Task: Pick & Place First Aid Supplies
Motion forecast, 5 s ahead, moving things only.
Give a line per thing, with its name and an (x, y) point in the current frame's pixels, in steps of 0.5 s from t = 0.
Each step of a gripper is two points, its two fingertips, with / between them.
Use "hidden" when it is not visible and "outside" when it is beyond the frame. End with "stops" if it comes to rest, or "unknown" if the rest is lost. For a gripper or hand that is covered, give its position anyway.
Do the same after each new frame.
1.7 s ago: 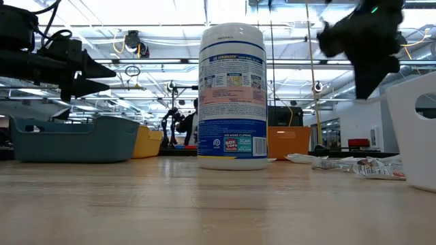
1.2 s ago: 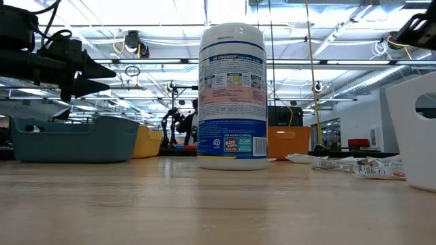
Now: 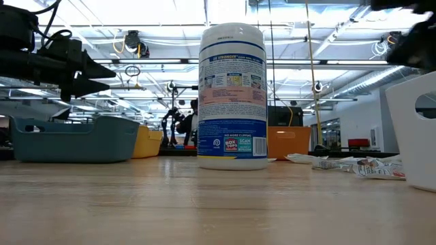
small white packet: (393, 160) (393, 160) (393, 160) (393, 160) (393, 160) (393, 160) (394, 160) (393, 146) (389, 122) (388, 111) hidden
robot's right gripper: outside (338, 80)/(349, 89) (332, 107)/(349, 107) (354, 119)/(370, 115) (384, 136)/(401, 129) (396, 146)/(410, 138) (394, 146)/(399, 144) (391, 138)/(391, 138) (384, 111)/(384, 111) (392, 101)/(392, 101) outside

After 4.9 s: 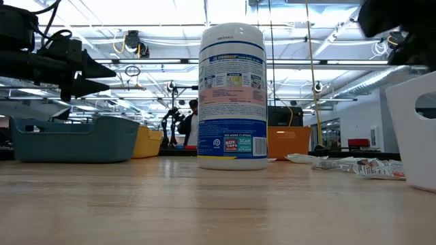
small white packet: (354, 161) (354, 161) (354, 161) (354, 161) (354, 161) (354, 161) (354, 161) (354, 161) (353, 160) (356, 143) (366, 111)
robot's right gripper: outside outside outside outside (432, 27)/(417, 56) (342, 81)/(356, 87) (344, 109)/(361, 109) (340, 148)/(356, 147) (343, 153)/(351, 153) (347, 136)/(348, 136) (361, 101)/(361, 101)

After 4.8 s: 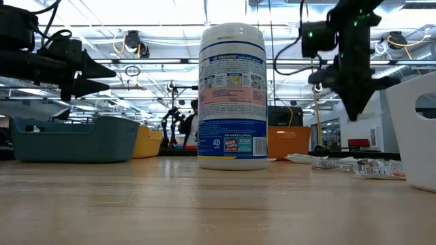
small white packet: (360, 118) (374, 102) hidden hidden hidden hidden hidden hidden hidden hidden hidden
white gauze packet: (378, 164) (378, 164) (378, 164) (378, 164) (378, 164) (378, 164) (378, 164) (378, 164) (378, 164) (377, 160) (376, 149)
robot's right gripper: (356, 113)/(356, 113) (363, 96)/(363, 96) (410, 79)/(410, 79) outside outside outside (395, 41)/(393, 77) (367, 113)/(392, 115) (363, 126)/(390, 123) (365, 152)/(391, 151) (378, 151)/(379, 151)

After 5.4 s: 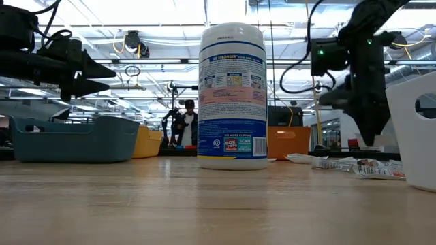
white gauze packet: (376, 141) (364, 115) (391, 78) hidden hidden hidden hidden hidden hidden hidden hidden
robot's right gripper: (372, 136)/(372, 136) (357, 113)/(357, 113) (386, 82)/(386, 82) outside outside outside outside (352, 72)/(364, 79) (331, 95)/(355, 93) (328, 136)/(355, 135) (343, 155)/(362, 154)

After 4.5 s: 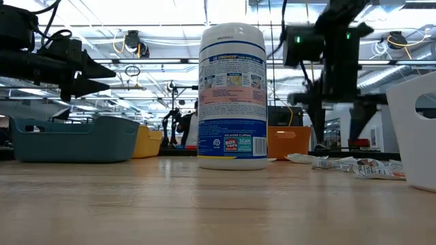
small white packet: (343, 162) (345, 162) (354, 153) (362, 119) (384, 86) hidden hidden hidden hidden hidden hidden
robot's right gripper: (328, 136)/(355, 135) (343, 155)/(362, 154) (357, 149)/(358, 149) (372, 117)/(372, 117) (379, 78)/(379, 78) outside outside outside outside (365, 74)/(351, 82) (320, 95)/(319, 98)

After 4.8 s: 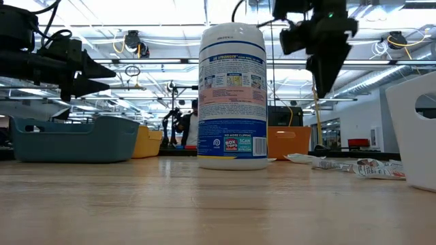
flat white packet: (305, 159) (305, 159) (305, 159) (314, 158) (336, 141) (350, 101) (389, 74) (424, 54) hidden hidden hidden
robot's right gripper: (329, 90)/(324, 94) (317, 117)/(320, 119) (314, 148)/(318, 148) (316, 154)/(317, 154) (343, 135)/(343, 135) (356, 93)/(356, 93) (392, 76)/(392, 76) outside outside outside outside

